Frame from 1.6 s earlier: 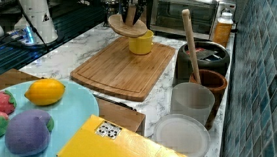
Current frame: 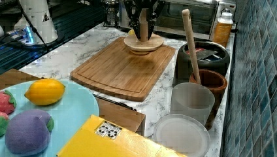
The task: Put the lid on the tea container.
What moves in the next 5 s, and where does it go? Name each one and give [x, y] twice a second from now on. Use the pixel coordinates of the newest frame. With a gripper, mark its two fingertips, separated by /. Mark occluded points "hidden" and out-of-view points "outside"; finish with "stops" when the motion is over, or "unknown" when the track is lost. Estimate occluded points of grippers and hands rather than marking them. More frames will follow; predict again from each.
round wooden lid with peg handle: [144, 41] [146, 39] [155, 26] [179, 10] [201, 9] [204, 29] [205, 43] [204, 47] stops
black robot gripper: [138, 39]/[149, 39] [141, 38]/[151, 38] [149, 24]/[160, 25] outside outside outside [198, 40]/[211, 39] [194, 41]/[211, 39] [189, 38]/[213, 37] [184, 36]/[215, 35] [183, 37]/[214, 35]

